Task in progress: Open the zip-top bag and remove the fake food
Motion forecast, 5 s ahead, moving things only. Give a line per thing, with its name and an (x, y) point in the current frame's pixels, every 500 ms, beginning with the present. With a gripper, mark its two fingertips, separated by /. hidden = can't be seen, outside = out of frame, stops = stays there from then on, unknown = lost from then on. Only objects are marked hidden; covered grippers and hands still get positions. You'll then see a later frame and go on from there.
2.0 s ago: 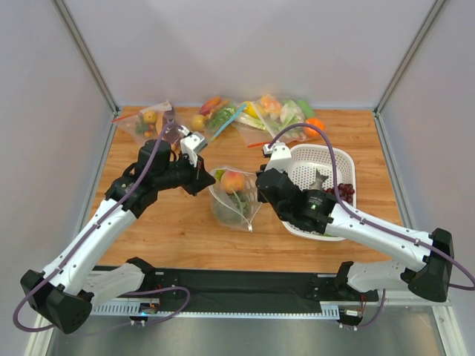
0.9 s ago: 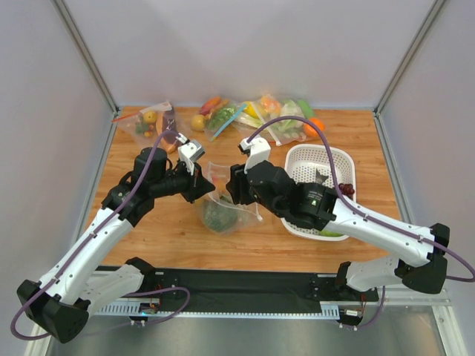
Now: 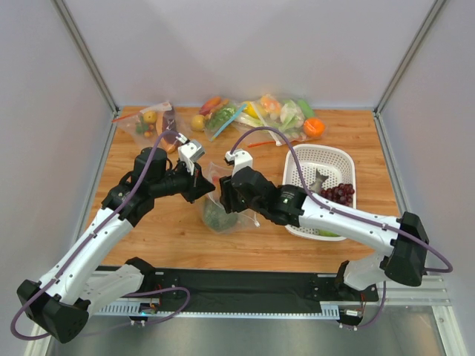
clear polka-dot zip-top bag: (227, 201) (226, 201) (226, 202) (227, 202) (227, 202) (229, 202) (233, 199) stops
green netted melon: (221, 214) (220, 214) (220, 214) (225, 214) (225, 209) (227, 201) (232, 192) (237, 186) (235, 182) (247, 173) (303, 167)
yellow-green mango: hidden hidden hidden hidden hidden (230, 220) (238, 215) (242, 210) stops
robot's right gripper: (221, 199)/(233, 194) (221, 205)/(234, 199) (228, 204)/(230, 203) (226, 200)/(226, 200) (222, 192)/(222, 192) (223, 183)/(223, 183) (231, 173)/(231, 173) (233, 162)/(233, 162) (233, 158)/(234, 158) (257, 150)/(257, 150) (312, 144)/(312, 144)

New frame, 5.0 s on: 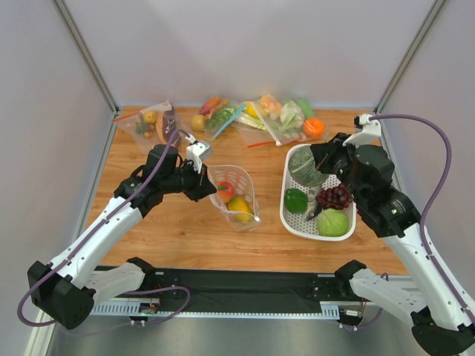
green netted melon: (309, 166) (321, 176) (312, 172) (305, 167) stops
robot's right gripper: (313, 145)/(314, 145) (324, 154)/(325, 155) (317, 154)/(317, 154) (302, 152)/(322, 158) (301, 154)/(322, 160) (268, 159)/(287, 155) (215, 186)/(231, 177) (222, 182)/(238, 177) (223, 189)/(237, 184) (222, 195)/(236, 189) (226, 206)/(241, 200)

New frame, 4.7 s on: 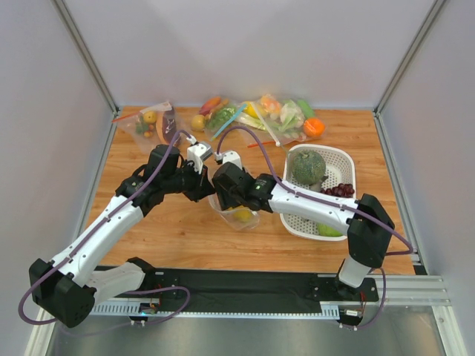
clear polka-dot zip-top bag: (234, 198) (234, 199) (235, 199) (236, 200) (241, 204) (245, 207) (242, 207) stops
yellow-green mango: (240, 210) hidden hidden hidden (229, 190) (230, 188) (222, 184) (233, 177) (284, 169) (320, 167) (329, 169)
orange-pink peach: hidden hidden hidden hidden (250, 202) hidden hidden (240, 205) (240, 203) stops
robot's right gripper: (223, 200)/(237, 194) (229, 213)/(245, 206) (229, 216)/(245, 210) (229, 212)/(244, 206) (225, 202)/(242, 196) (227, 198)/(243, 192) (217, 195)/(232, 191) (218, 190)/(231, 186) (280, 170)/(294, 171) (313, 170)/(328, 176) (321, 171)/(337, 178)

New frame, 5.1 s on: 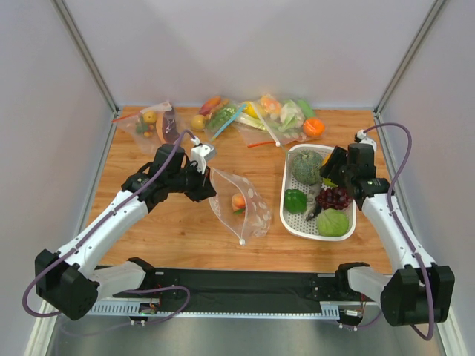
clear polka-dot zip-top bag: (239, 205) (239, 205) (239, 205) (239, 205) (239, 205) (239, 205) (239, 205) (239, 205) (238, 202) (237, 197) (236, 192)
robot's right gripper: (322, 169)/(338, 176) (325, 161)/(341, 167) (326, 162)/(343, 170) (330, 158)/(352, 167) (314, 146)/(335, 152) (250, 158)/(271, 154) (202, 197)/(220, 186) (204, 209)/(222, 200) (217, 196)/(236, 191) (223, 198)/(240, 193) (222, 196)/(242, 191)

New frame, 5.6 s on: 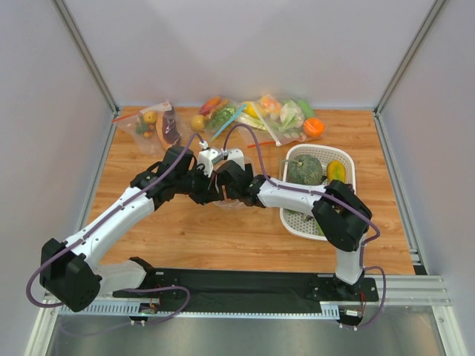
clear polka-dot zip-top bag: (234, 185) (235, 185) (236, 185) (238, 188) (242, 189) (243, 195) (245, 200) (244, 204) stops
orange-pink peach: (228, 191) hidden hidden hidden hidden hidden (219, 201) (238, 185) (295, 174) (321, 188) (314, 206)
robot's right gripper: (222, 190)/(243, 185) (223, 188)/(240, 184) (218, 190)/(236, 185) (223, 198)/(241, 191) (224, 201)/(241, 192) (219, 210)/(233, 198) (213, 214)/(225, 200) (225, 201)/(239, 186) (301, 174)/(321, 173) (315, 191)/(335, 193) (308, 198)/(332, 200)

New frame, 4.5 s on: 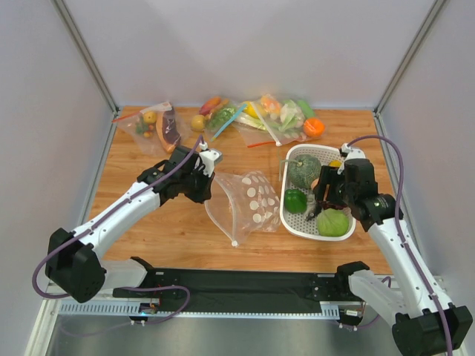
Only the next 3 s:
clear polka-dot zip-top bag: (242, 205) (241, 207) (238, 209) (235, 208) (235, 201) stops
orange-pink peach: (321, 187) (314, 205) (304, 218) (298, 222) stops
robot's left gripper: (210, 197)/(210, 197) (210, 197)/(210, 197) (207, 198)/(207, 198) (187, 191)/(202, 198) (154, 185)/(177, 188) (158, 167)/(182, 173) (155, 173)/(180, 177)
robot's right gripper: (316, 190)/(336, 192) (308, 198)/(332, 200) (308, 196)/(334, 199) (309, 195)/(335, 197) (309, 190)/(335, 192) (313, 186)/(339, 187) (314, 184)/(340, 186)

